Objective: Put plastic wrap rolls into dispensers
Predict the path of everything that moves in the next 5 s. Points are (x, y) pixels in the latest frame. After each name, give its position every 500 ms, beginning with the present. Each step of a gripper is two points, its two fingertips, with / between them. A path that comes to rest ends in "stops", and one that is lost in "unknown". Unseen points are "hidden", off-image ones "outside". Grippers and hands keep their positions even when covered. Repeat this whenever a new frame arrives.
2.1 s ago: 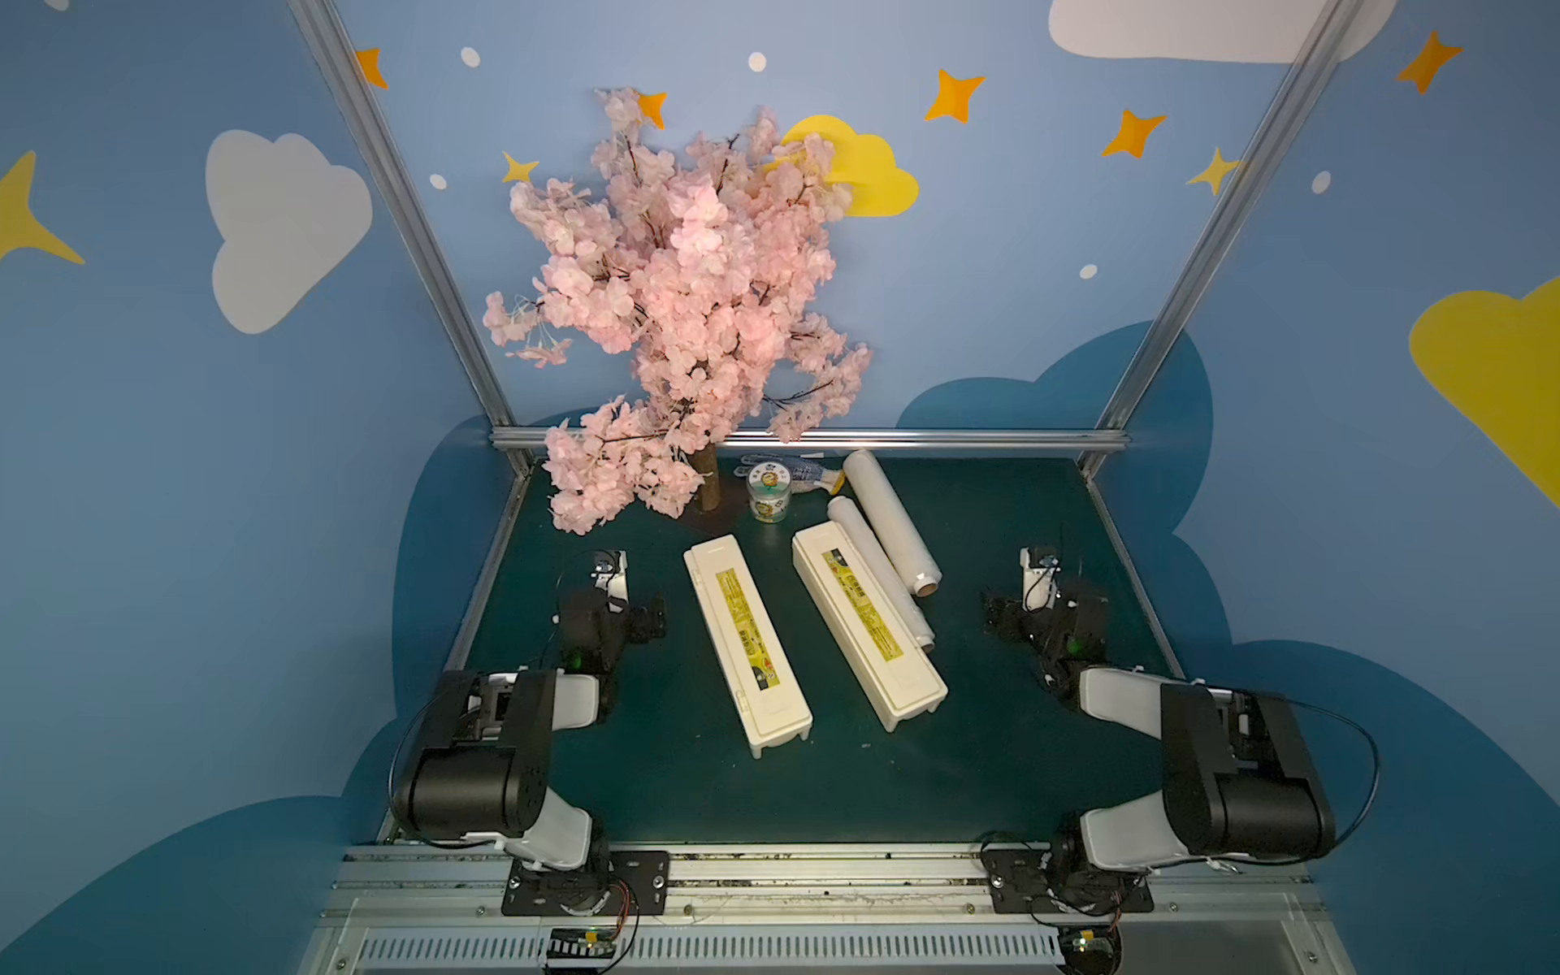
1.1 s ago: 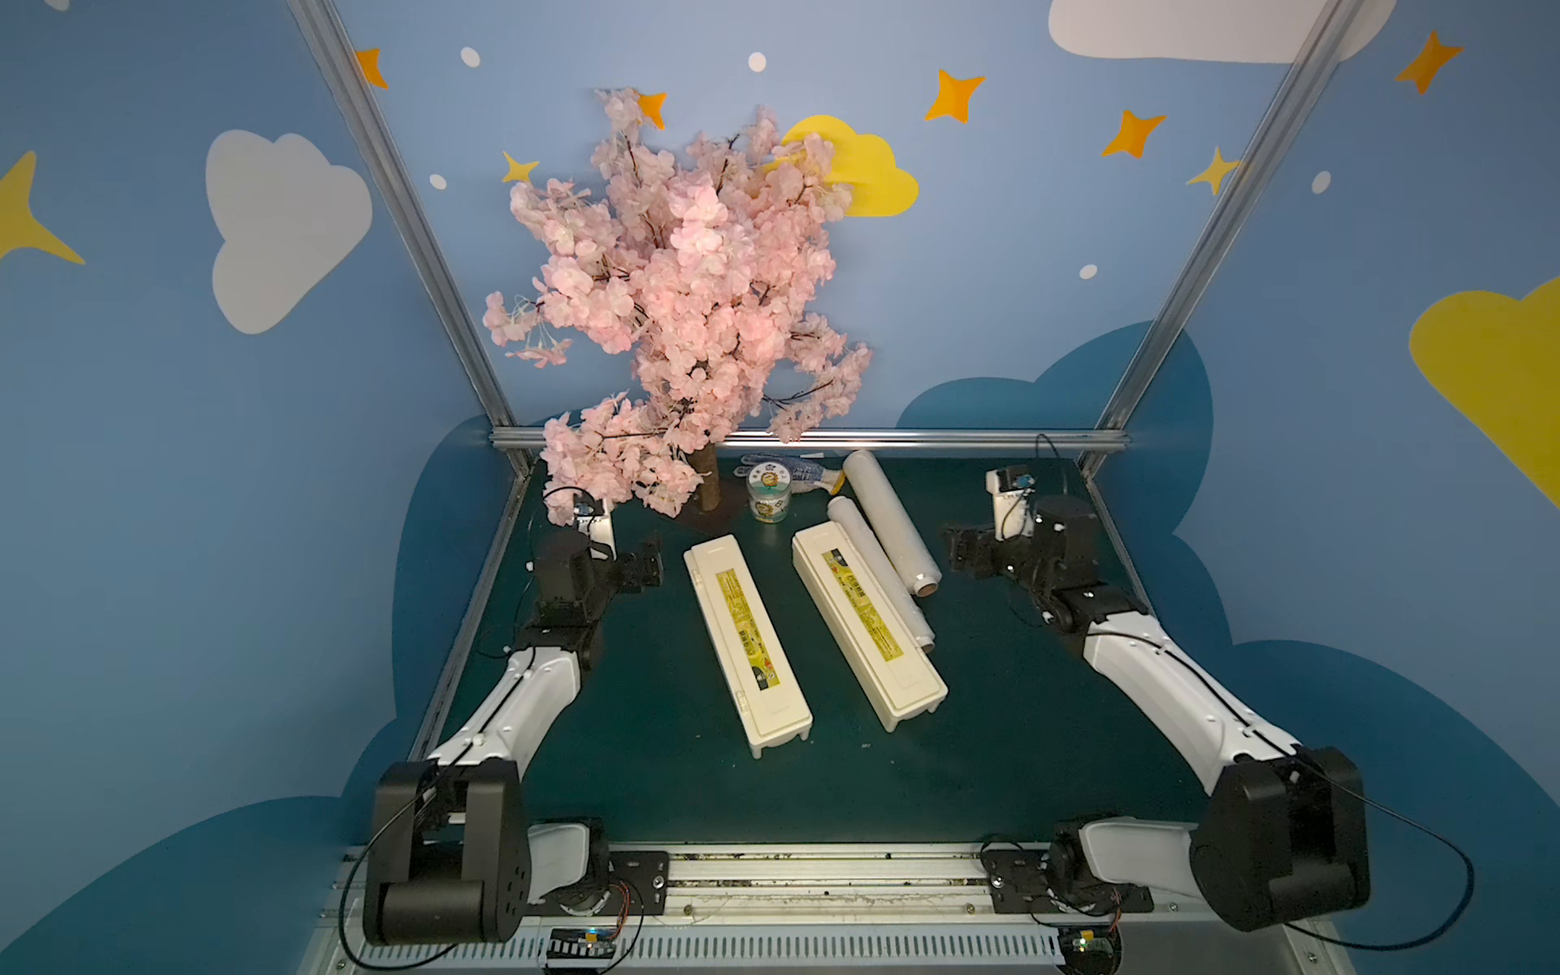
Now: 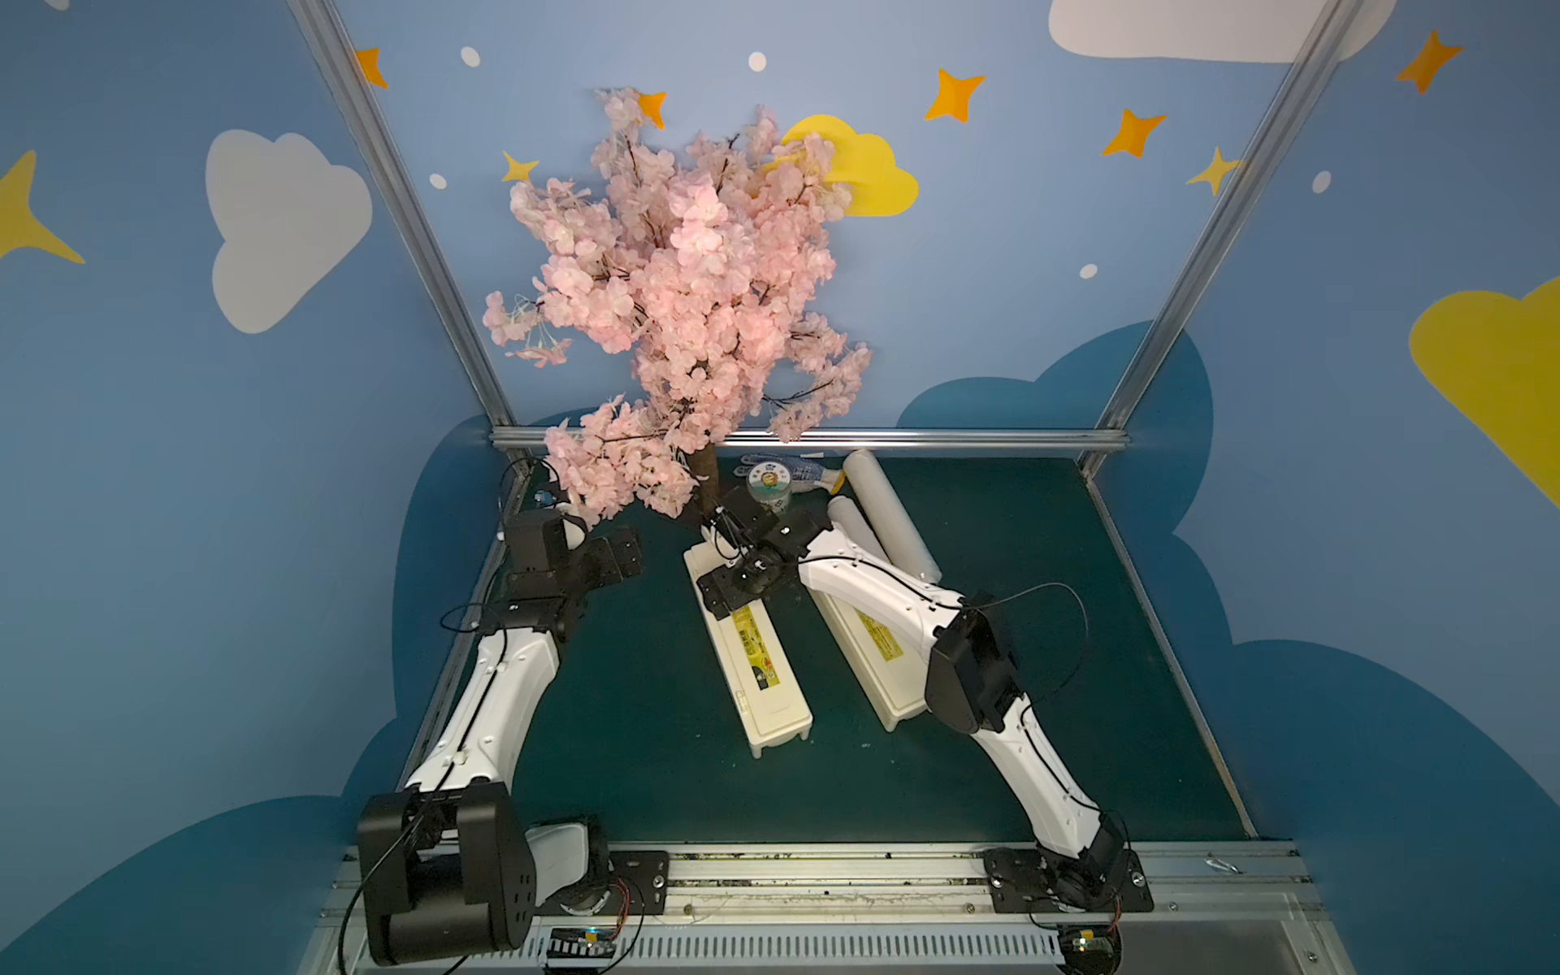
cream dispenser base: (748, 648) (741, 651) (765, 669) (768, 673) (764, 674) (760, 676) (760, 680) (760, 683) (762, 683) (759, 676) (754, 669)
cream dispenser lid with yellow label: (748, 636) (741, 641) (767, 657) (769, 661) (765, 661) (763, 662) (763, 666) (763, 670) (765, 669) (762, 661) (759, 652)
robot's right gripper: (707, 606)/(751, 582) (702, 620)/(741, 593) (732, 655)/(754, 613) (699, 642)/(725, 602) (687, 651)/(714, 608) (688, 654)/(713, 611) (696, 666)/(717, 623) (707, 675)/(729, 632) (708, 673)/(727, 635) (705, 669)/(722, 637) (703, 654)/(718, 625)

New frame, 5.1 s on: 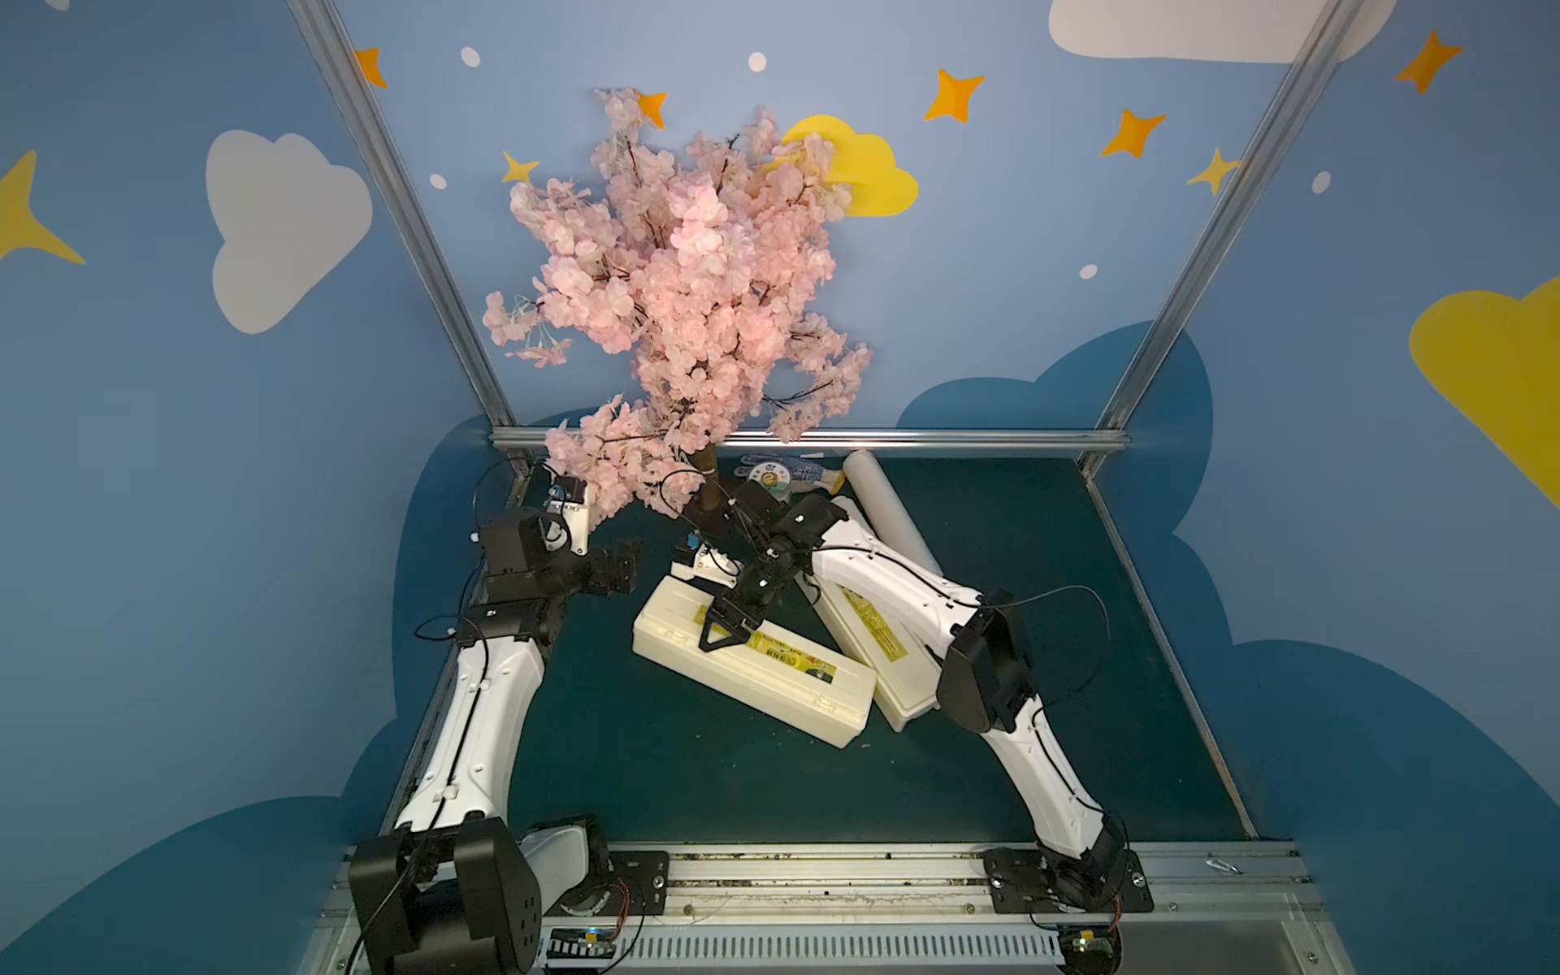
cream dispenser base: (753, 668) (753, 627) (761, 578) (801, 563) (833, 586) (865, 609) stops
cream dispenser lid with yellow label: (758, 651) (762, 610) (776, 561) (816, 548) (847, 570) (877, 592) (878, 604) (880, 612) (880, 614) (880, 609) (879, 596)
robot's left gripper: (577, 535)/(637, 542) (592, 498)/(649, 526) (602, 484)/(645, 523) (660, 480)/(689, 526) (717, 504)/(737, 560) (751, 532)/(763, 592) (762, 556)/(772, 622) (769, 562)/(776, 627) (771, 561)/(778, 623) (771, 562)/(780, 619) (771, 554)/(784, 603)
robot's right gripper: (703, 646)/(718, 617) (713, 594)/(727, 569) (728, 534)/(743, 511) (780, 534)/(787, 503) (818, 575)/(817, 537) (837, 604)/(833, 560) (833, 627)/(827, 579) (833, 632)/(828, 584) (834, 632)/(829, 583) (825, 611)/(825, 556) (812, 643)/(826, 578)

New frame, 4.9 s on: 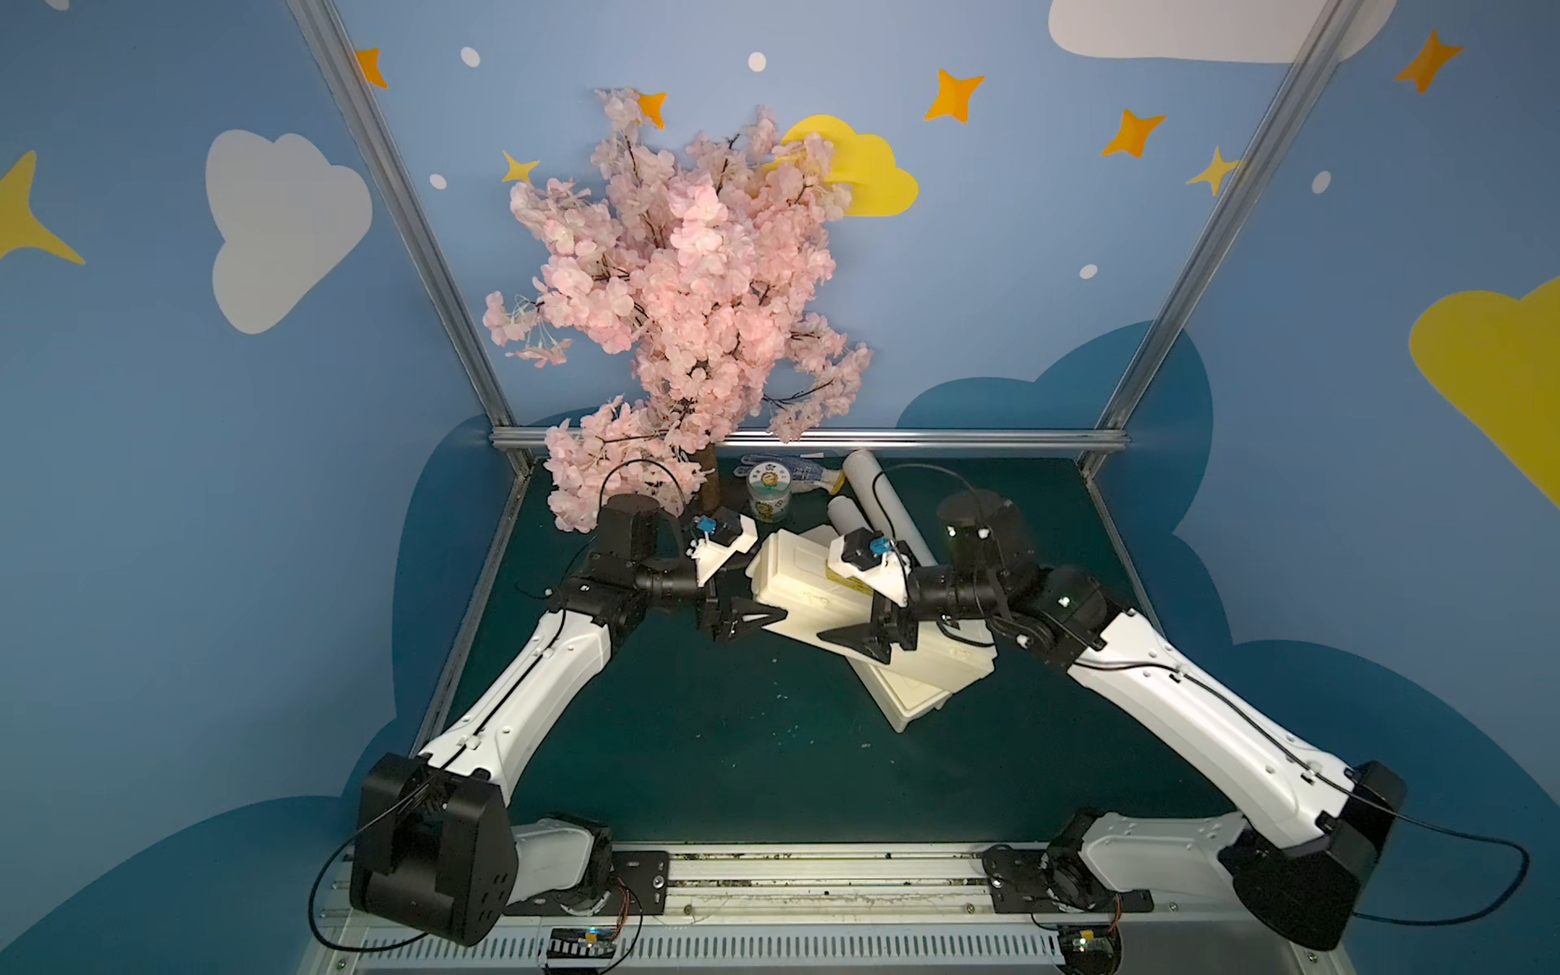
cream dispenser base: (870, 619) (865, 608) (860, 600) stops
cream dispenser lid with yellow label: (880, 600) (876, 583) (872, 573) (869, 566) (865, 557) (866, 553) (869, 554) stops
robot's right gripper: (821, 630)/(831, 566) (792, 613)/(814, 558) (801, 590)/(815, 560) (804, 579)/(815, 558) (798, 581)/(815, 551) (803, 579)/(822, 548) stops

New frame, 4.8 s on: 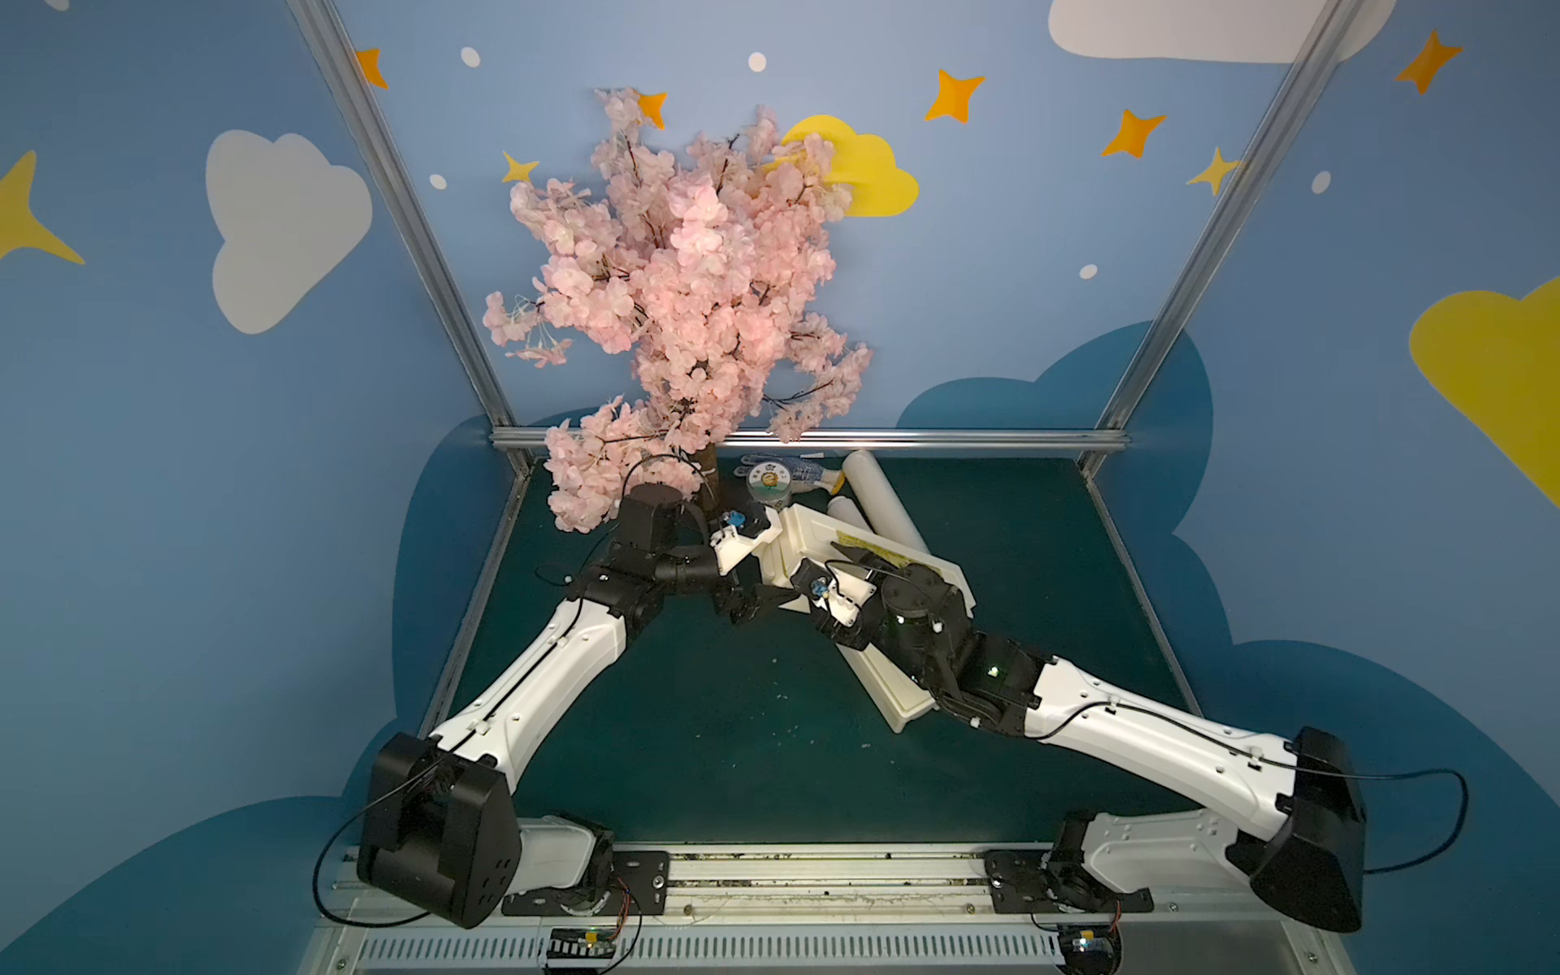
robot's right gripper: (810, 582)/(836, 544) (812, 580)/(837, 543) (824, 567)/(852, 532) (818, 566)/(846, 531) (815, 555)/(836, 529) (819, 548)/(836, 528) (827, 540)/(843, 522) (831, 538)/(847, 521) (826, 556)/(851, 528) (820, 548)/(842, 523) (822, 543)/(838, 523)

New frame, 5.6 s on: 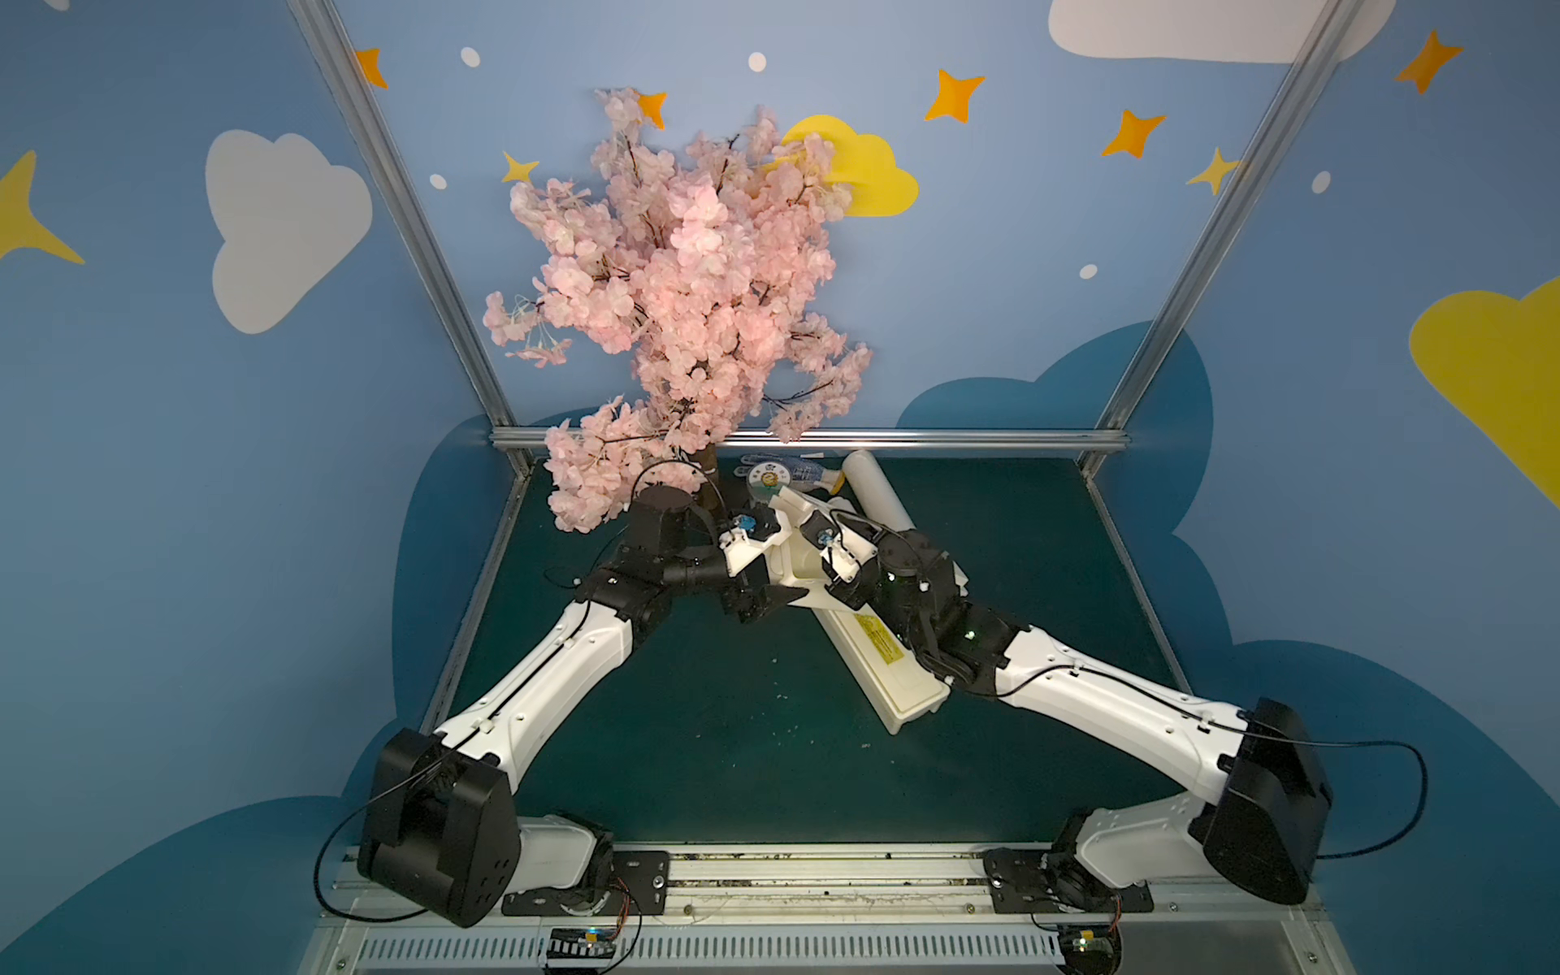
cream dispenser base: (863, 575) (863, 575) (863, 575) (859, 572) (843, 569) (811, 564) (737, 559) (694, 575) (701, 589) (708, 609) (704, 626)
robot's left gripper: (784, 533)/(803, 586) (785, 534)/(804, 587) (784, 533)/(805, 586) (792, 534)/(810, 588) (777, 527)/(798, 581) (724, 536)/(758, 584) (638, 557)/(694, 590) (617, 586)/(675, 601) (649, 608)/(709, 618) (660, 651)/(718, 655) (658, 668)/(722, 675)
robot's right gripper: (828, 533)/(844, 517) (833, 530)/(845, 517) (835, 525)/(845, 514) (847, 496)/(856, 490) (862, 496)/(862, 496) (900, 490)/(916, 483) (906, 500)/(924, 493) (901, 505)/(921, 497) (878, 524)/(900, 506) (864, 540)/(877, 521) (866, 551)/(875, 537)

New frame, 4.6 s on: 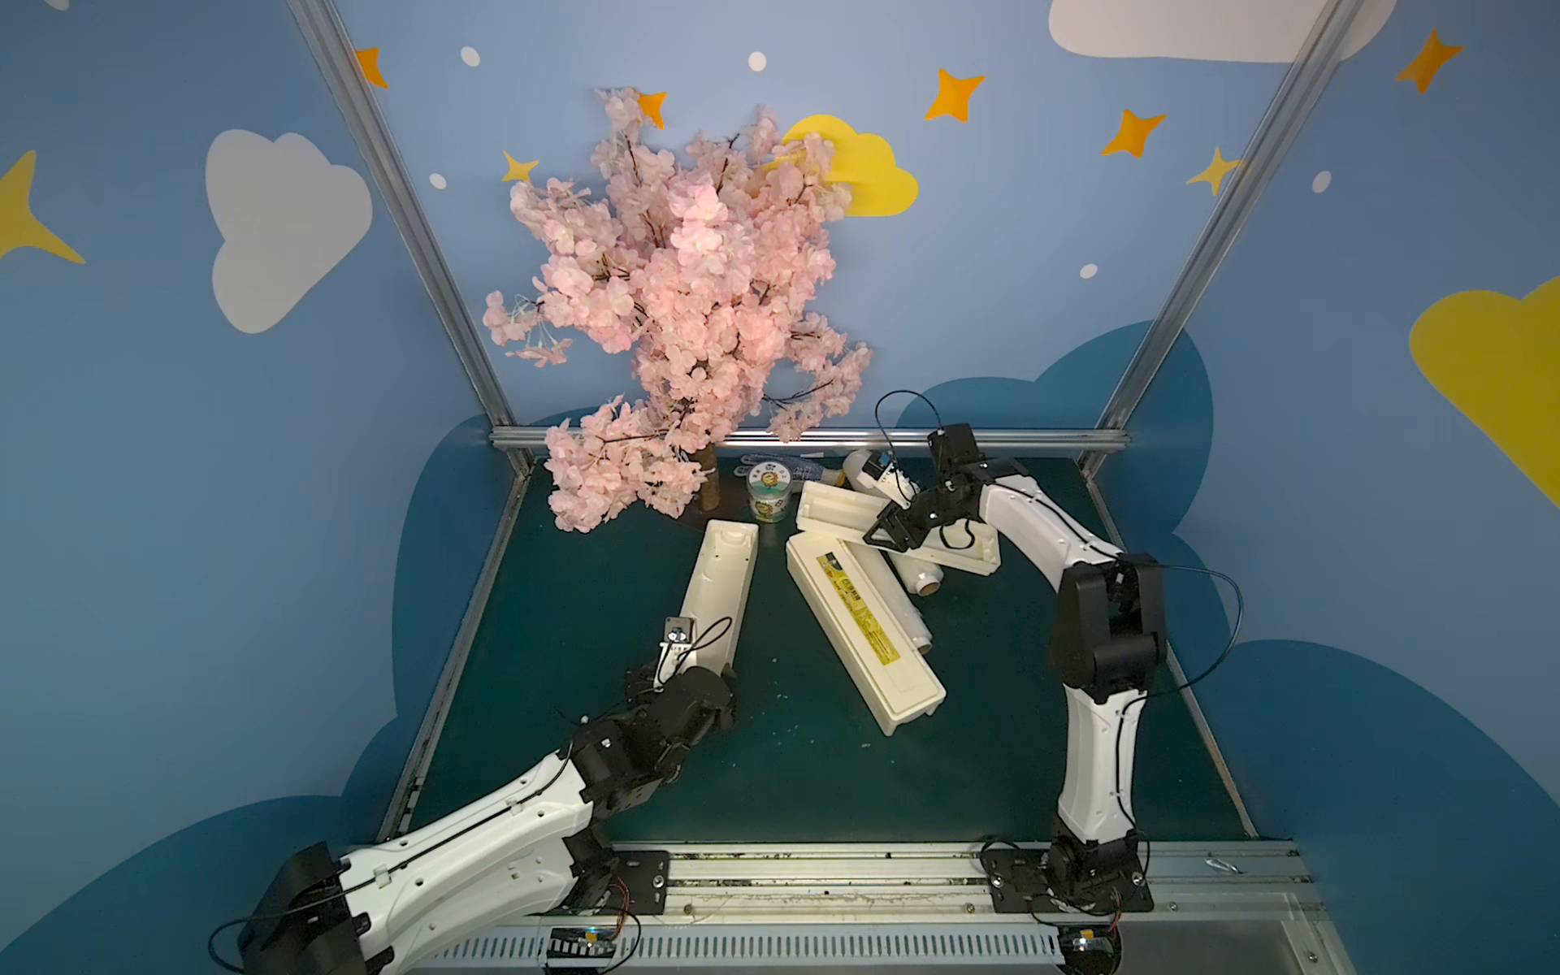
cream dispenser lid with yellow label: (897, 526) (898, 531) (898, 536) (878, 532) (863, 529) (855, 524) (844, 519) (842, 509) (843, 492) (836, 491) (826, 500)
robot's left gripper: (657, 663)/(723, 667) (655, 655)/(720, 660) (692, 582)/(751, 591) (712, 548)/(767, 555) (676, 489)/(730, 494) (707, 476)/(746, 484) (727, 471)/(758, 480) (737, 477)/(763, 494) (751, 480)/(765, 494) (757, 483)/(763, 489) (744, 488)/(753, 495)
robot's right gripper: (865, 540)/(878, 521) (866, 549)/(873, 537) (865, 535)/(867, 531) (860, 516)/(863, 513) (837, 530)/(840, 524) (831, 543)/(833, 536) (822, 539)/(822, 532) (822, 537)/(823, 530) (818, 517)/(819, 510) (813, 512)/(814, 499) (815, 539)/(824, 493)

